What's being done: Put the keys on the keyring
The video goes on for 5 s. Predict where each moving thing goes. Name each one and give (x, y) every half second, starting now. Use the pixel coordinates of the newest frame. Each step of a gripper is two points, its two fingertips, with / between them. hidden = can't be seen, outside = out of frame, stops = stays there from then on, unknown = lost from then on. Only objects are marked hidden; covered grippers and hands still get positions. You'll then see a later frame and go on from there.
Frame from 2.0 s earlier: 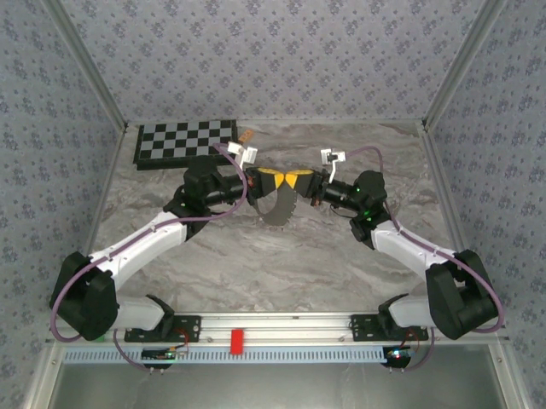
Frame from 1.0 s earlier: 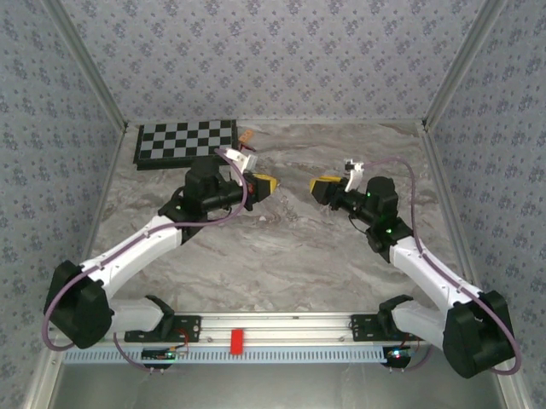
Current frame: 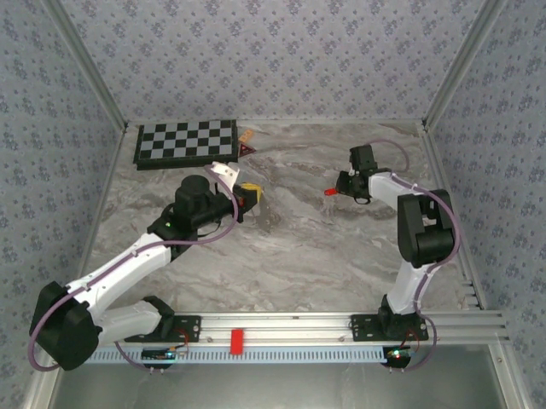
key with red tag: (329, 194) (329, 194) (329, 194) (332, 196) (313, 208) (309, 231) (311, 243) (312, 245) hidden hidden hidden
robot's right gripper: (341, 187)/(347, 189) (340, 183)/(344, 185) (340, 186)/(340, 186) (332, 175)/(332, 175) (311, 192)/(311, 192) (307, 221)/(307, 221) (312, 239)/(314, 239) (313, 234)/(320, 233) (310, 241)/(318, 238) (309, 246)/(316, 242) (310, 248)/(316, 246)

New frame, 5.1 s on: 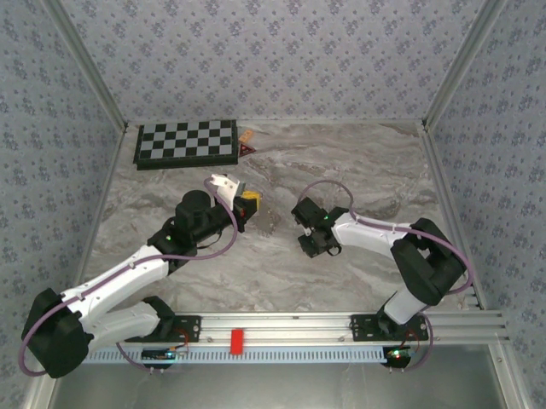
metal keyring plate with small rings: (268, 215) (267, 216) (267, 213) (268, 213) (268, 214) (262, 212) (251, 208) stops
robot's left gripper: (258, 196)/(258, 196) (258, 196)/(258, 196) (258, 196)/(258, 196) (259, 196)/(259, 196) (259, 196)/(259, 196) (258, 196)/(258, 196) (243, 189)/(243, 189) stops
robot's right gripper: (311, 248)/(316, 245) (314, 247)/(315, 247) (312, 236)/(312, 236) (307, 249)/(307, 249) (303, 253)/(308, 250) (302, 242)/(308, 239) (297, 252)/(304, 247) (302, 259)/(306, 253) (303, 255)/(307, 250) stops

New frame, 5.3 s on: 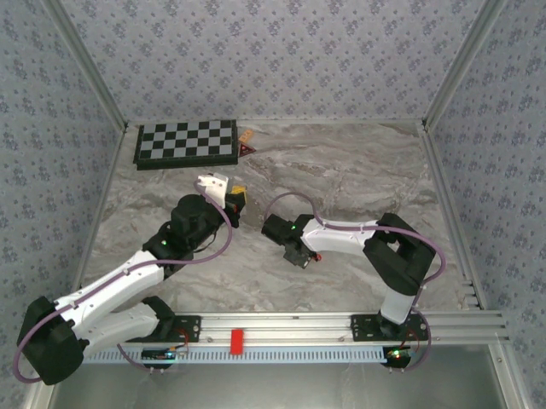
metal keyring plate with small rings: (248, 208) (249, 208) (254, 211) (267, 217) (278, 221) (289, 225) (288, 232) (286, 239) (283, 240) (281, 236) (285, 239)
key with red tag: (313, 256) hidden hidden (309, 219) (303, 216) (293, 221) stops
robot's left gripper: (243, 189)/(243, 189) (243, 189)/(244, 189) (244, 189)/(244, 189) (258, 200)/(258, 200) (275, 203)/(275, 203) (285, 209)/(285, 209) (281, 216)/(281, 216) stops
robot's right gripper: (306, 252)/(307, 250) (307, 250)/(307, 250) (308, 229)/(308, 229) (311, 210)/(311, 210) (308, 206)/(308, 206) (293, 215)/(293, 215) (292, 217)/(292, 217) stops

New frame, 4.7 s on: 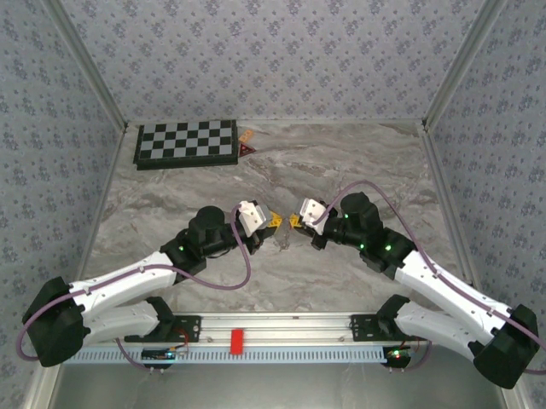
metal keyring plate with small rings: (282, 233) (285, 241) (281, 238) (281, 236) (283, 238) (281, 238) (282, 239) (285, 240) (287, 240) (282, 230) (278, 220)
key with red tag: (290, 223) (290, 224) (288, 225) (288, 226) (288, 227) (288, 227) (288, 230) (288, 233) (287, 233) (285, 221) (282, 208)
robot's left gripper: (280, 218)/(280, 218) (280, 219)/(280, 219) (281, 221)/(281, 221) (281, 221)/(281, 221) (281, 221)/(281, 221) (281, 221)/(281, 221) (281, 221)/(281, 221) (280, 221)/(280, 221) (282, 218)/(282, 218) (275, 199)/(275, 199) (273, 196)/(273, 196)
robot's right gripper: (291, 220)/(291, 220) (291, 220)/(291, 220) (289, 221)/(289, 221) (287, 223)/(287, 223) (288, 223)/(288, 223) (289, 223)/(289, 223) (287, 225)/(287, 225) (288, 225)/(288, 225) (285, 229)/(287, 223) (294, 218)/(303, 207) (292, 198)/(299, 191)

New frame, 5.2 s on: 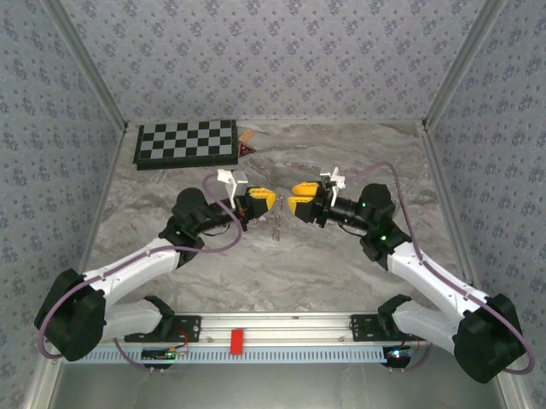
metal keyring plate with small rings: (276, 216) (281, 219) (280, 216) (278, 216) (281, 222) (279, 226) (279, 231) (279, 233) (278, 230) (279, 223) (281, 218)
key with red tag: (282, 203) (282, 204) (282, 205) (281, 206) (283, 209) (284, 215) (284, 220) (283, 222) (283, 220) (282, 211) (282, 202)
robot's left gripper: (274, 194)/(274, 194) (275, 192)/(275, 192) (275, 192)/(275, 192) (274, 191)/(275, 193) (266, 192)/(269, 196) (267, 201)/(270, 206) (272, 209)/(275, 215) (274, 211)/(276, 216) (276, 212)/(276, 212) (276, 201)/(277, 201) (276, 194)/(276, 194)
robot's right gripper: (288, 199)/(293, 190) (282, 197)/(285, 190) (278, 196)/(279, 193) (278, 195)/(278, 195) (280, 201)/(280, 201) (281, 206)/(281, 206) (280, 213)/(280, 213) (279, 215)/(279, 215) (279, 213)/(281, 209) (290, 201)/(295, 194) (287, 201)/(290, 195)

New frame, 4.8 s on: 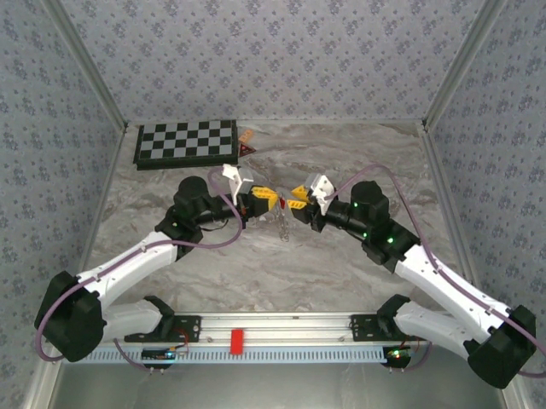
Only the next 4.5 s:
metal keyring plate with small rings: (282, 218) (281, 219) (277, 218) stops
robot's right gripper: (288, 201)/(292, 194) (284, 199)/(287, 195) (279, 203)/(280, 202) (281, 208)/(286, 200) (279, 201)/(280, 201) (277, 205)/(277, 205) (280, 209)/(283, 203) (285, 195)/(289, 189) (277, 191)/(278, 188) (278, 191)/(278, 189)

